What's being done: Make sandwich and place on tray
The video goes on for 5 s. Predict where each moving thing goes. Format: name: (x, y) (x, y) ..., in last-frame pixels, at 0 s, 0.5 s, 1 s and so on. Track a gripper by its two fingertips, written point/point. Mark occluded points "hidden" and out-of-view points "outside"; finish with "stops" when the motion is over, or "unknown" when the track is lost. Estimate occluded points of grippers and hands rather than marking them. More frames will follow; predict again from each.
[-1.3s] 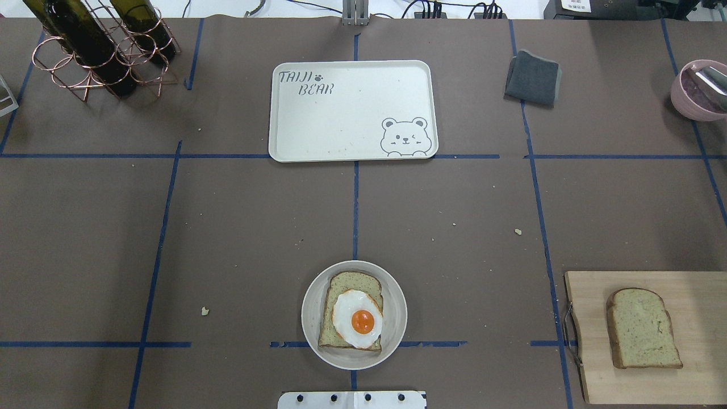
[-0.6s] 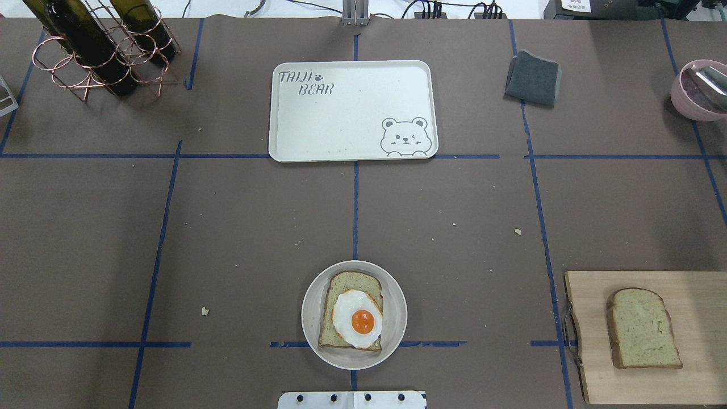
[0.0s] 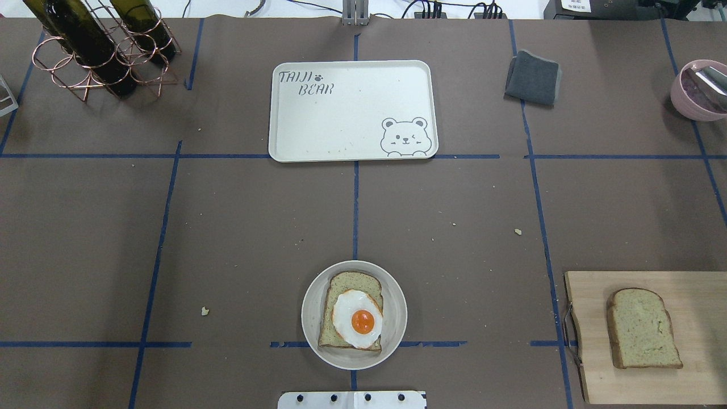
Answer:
plain bread slice: (644, 328) (644, 328) (644, 328) (644, 328) (642, 329) (637, 333) (611, 333) (529, 315) (427, 307) (365, 310) (348, 311)
robot's right gripper: outside (719, 268)/outside (683, 290)/(717, 293) (649, 309)/(681, 311) (649, 315)/(669, 316) (664, 319)/(666, 319) (652, 323)/(654, 323) (572, 300)/(573, 301) (456, 291)/(457, 291) (386, 303)/(388, 303) (373, 302)/(375, 302)

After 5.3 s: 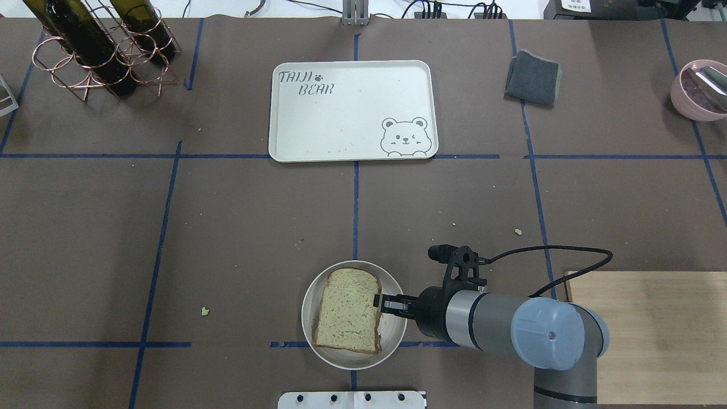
robot's left gripper: outside outside outside outside outside (60, 186)/(89, 205) (172, 254)/(204, 255) (268, 287)/(294, 281) (290, 300)/(313, 296) (299, 313)/(317, 311) (307, 314)/(310, 314)
robot's right gripper: (374, 301)/(379, 301) (375, 282)/(405, 288) (443, 217)/(487, 227) (586, 177)/(631, 174) outside outside outside stops

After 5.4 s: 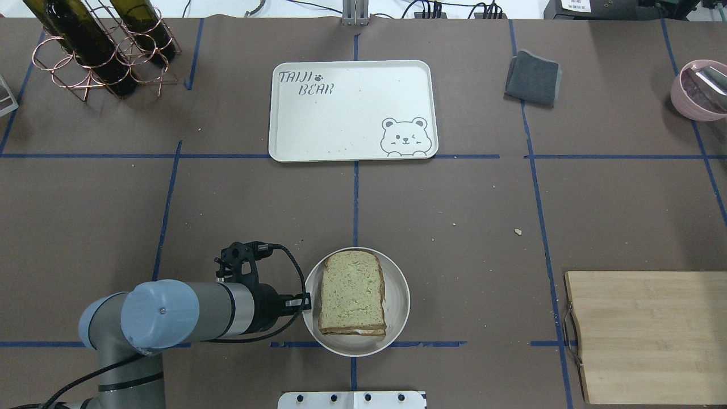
plain bread slice: (352, 291) (351, 209) (356, 135) (358, 93) (351, 95) stops
round white plate: (357, 301) (355, 221) (357, 147) (356, 104) (354, 107) stops
plain bread slice: (353, 298) (351, 220) (354, 148) (354, 107) stops
fried egg: hidden (357, 214) (360, 152) (359, 109) stops
robot's left gripper: (308, 303)/(310, 302) (304, 227)/(305, 227) (314, 134)/(315, 134) (315, 102)/(316, 102) (306, 102)/(314, 102) (257, 88)/(293, 94) (162, 101)/(202, 116) outside/(25, 133) outside outside outside

